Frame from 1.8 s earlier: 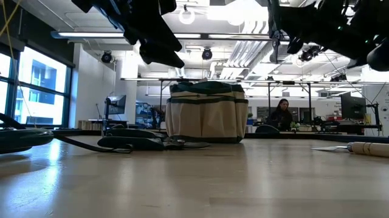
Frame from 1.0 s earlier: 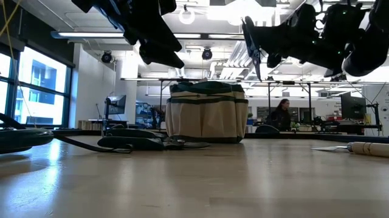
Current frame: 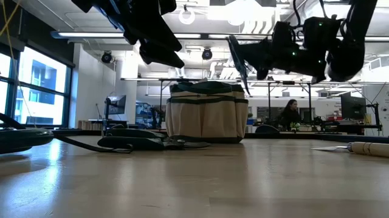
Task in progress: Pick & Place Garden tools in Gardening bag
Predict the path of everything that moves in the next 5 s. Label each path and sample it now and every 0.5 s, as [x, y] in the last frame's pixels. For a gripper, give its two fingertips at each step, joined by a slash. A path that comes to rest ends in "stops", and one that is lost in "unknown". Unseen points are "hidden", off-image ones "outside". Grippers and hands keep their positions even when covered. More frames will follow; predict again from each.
beige and green gardening bag: [207, 113] [207, 113] [203, 112] [198, 112] [196, 112] [196, 112] [199, 113] [200, 113] [204, 113] [207, 113] [209, 113]
dark green pruning shears: [239, 63] [237, 69] [231, 70] [224, 71] [219, 75] [218, 80] [219, 87] [218, 89] [221, 90] [223, 90] [226, 88]
robot's left gripper: [183, 65]/[181, 49] [183, 65]/[181, 49] [183, 65]/[181, 49] [183, 65]/[181, 49] [183, 65]/[181, 49] [183, 66]/[180, 50] [180, 68]/[177, 53] [180, 68]/[177, 53] [178, 71]/[175, 55] stops
robot's right gripper: [236, 47]/[236, 48] [233, 55]/[233, 56] [230, 53]/[230, 54] [220, 59]/[220, 60] [215, 68]/[215, 69] [214, 77]/[214, 78] [213, 82]/[214, 83] [213, 87]/[214, 88] [212, 88]/[213, 89] [223, 88]/[226, 88] [236, 79]/[239, 78]

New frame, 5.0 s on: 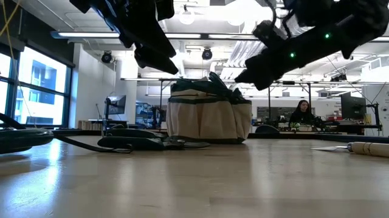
beige and green gardening bag: [209, 113] [209, 113] [209, 113] [209, 113] [209, 113] [209, 113] [209, 113] [209, 113] [209, 113] [215, 112] [218, 111]
dark green pruning shears: [226, 88] [226, 88] [226, 88] [226, 88] [226, 88] [226, 88] [226, 88] [226, 88] [226, 88] [230, 84] [236, 73]
robot's left gripper: [177, 72]/[175, 55] [175, 73]/[174, 57] [174, 75]/[173, 58] [171, 77]/[169, 61] [165, 85]/[164, 70] [168, 83]/[167, 68] [167, 84]/[166, 69] [167, 84]/[166, 69] [166, 85]/[164, 70] [164, 86]/[163, 71] [161, 85]/[159, 69]
robot's right gripper: [236, 79]/[239, 78] [232, 35]/[235, 36] [216, 42]/[219, 43] [214, 48]/[221, 54] [215, 57]/[223, 64] [212, 72]/[221, 75] [211, 81]/[219, 81] [209, 85]/[218, 85] [213, 86]/[216, 86] [218, 84]/[219, 84] [225, 73]/[226, 72]

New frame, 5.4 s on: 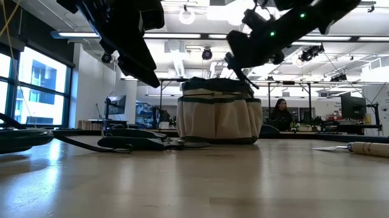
dark green pruning shears: [240, 71] [253, 71] [256, 74] [259, 78] [259, 82] [258, 87] [259, 88] [260, 88] [260, 88] [261, 90] [263, 91]
robot's left gripper: [158, 85]/[155, 70] [160, 85]/[158, 70] [160, 85]/[158, 70] [165, 81]/[164, 64] [168, 78]/[167, 60] stops
robot's right gripper: [230, 67]/[231, 67] [245, 62]/[246, 63] [248, 65]/[249, 66] [252, 70]/[254, 71] [249, 74]/[250, 75] [248, 79]/[249, 80] [248, 81]/[249, 82] [248, 82]/[250, 83] [248, 81]/[250, 83] [246, 78]/[251, 81] [247, 63]/[253, 66]

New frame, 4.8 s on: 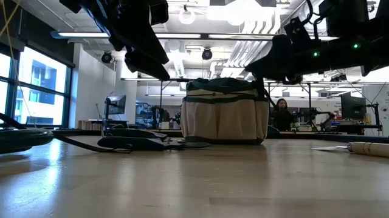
robot's left gripper: [169, 78]/[168, 62] [169, 78]/[168, 62] [170, 79]/[172, 66] [152, 97]/[152, 93] [159, 89]/[152, 97] [152, 117]/[136, 127] [154, 128]/[138, 142] [155, 143]/[141, 153] [153, 147]/[141, 153] [148, 156]/[145, 157] [150, 151]/[149, 152]
robot's right gripper: [246, 68]/[252, 72] [248, 53]/[254, 56] [258, 18]/[263, 24] [268, 4]/[269, 12] [268, 4]/[266, 14] [267, 7]/[265, 18] stops

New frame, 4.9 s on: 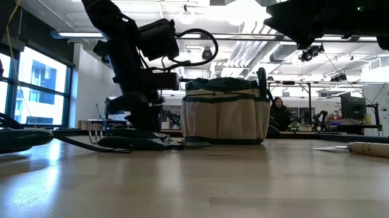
beige and green gardening bag: [225, 112] [225, 112] [225, 112] [225, 112] [225, 112] [226, 112] [226, 112] [229, 112] [231, 112] [233, 112] [236, 113]
dark green pruning shears: [264, 91] [264, 91] [264, 91] [264, 91] [264, 91] [264, 91] [264, 91] [267, 91] [268, 91] [270, 91] [272, 91]
hand rake with wooden handle: [129, 136] [127, 117] [142, 100] [157, 83] [173, 68] [186, 70] [200, 71] [206, 71] [208, 71] [210, 71] [213, 78]
robot's left gripper: [149, 155]/[147, 157] [157, 123]/[156, 124] [175, 80]/[176, 81] [171, 50]/[174, 48] [186, 50]/[189, 47] [200, 53]/[202, 50] [209, 49]/[212, 46] [215, 53]/[218, 51] [213, 50]/[215, 48] [215, 46]/[217, 44] [219, 59]/[221, 57]
robot's right gripper: [267, 10]/[265, 20] [267, 10]/[265, 20] [267, 9]/[265, 19] [269, 3]/[265, 14] outside/[270, 4] outside/[269, 9] outside/[268, 13] [270, 4]/[267, 17] [270, 7]/[267, 20] stops

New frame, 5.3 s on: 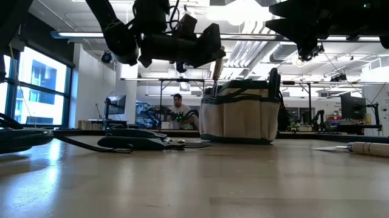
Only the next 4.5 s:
beige and green gardening bag: [239, 113] [240, 113] [240, 113] [241, 113] [243, 113] [243, 113] [243, 113] [242, 113] [236, 113] [225, 113]
dark green pruning shears: [275, 91] [275, 91] [275, 92] [275, 92] [276, 91] [276, 91] [276, 91] [275, 92] [271, 93] [263, 94]
hand rake with wooden handle: [216, 78] [217, 79] [217, 82] [216, 86] [215, 90] [225, 64] [235, 38] [238, 66] [234, 84] [226, 91]
robot's left gripper: [222, 55]/[224, 54] [226, 54]/[228, 53] [227, 57]/[230, 56] [227, 69]/[229, 68] [226, 71]/[228, 71] [227, 34]/[230, 33] [249, 19]/[250, 19] [254, 56]/[255, 56] [251, 73]/[252, 73] [249, 84]/[250, 84]
robot's right gripper: [270, 10]/[267, 22] [269, 11]/[266, 24] [269, 12]/[266, 24] [269, 13]/[266, 26] [269, 14]/[266, 27] [274, 1]/[268, 16] outside outside outside outside

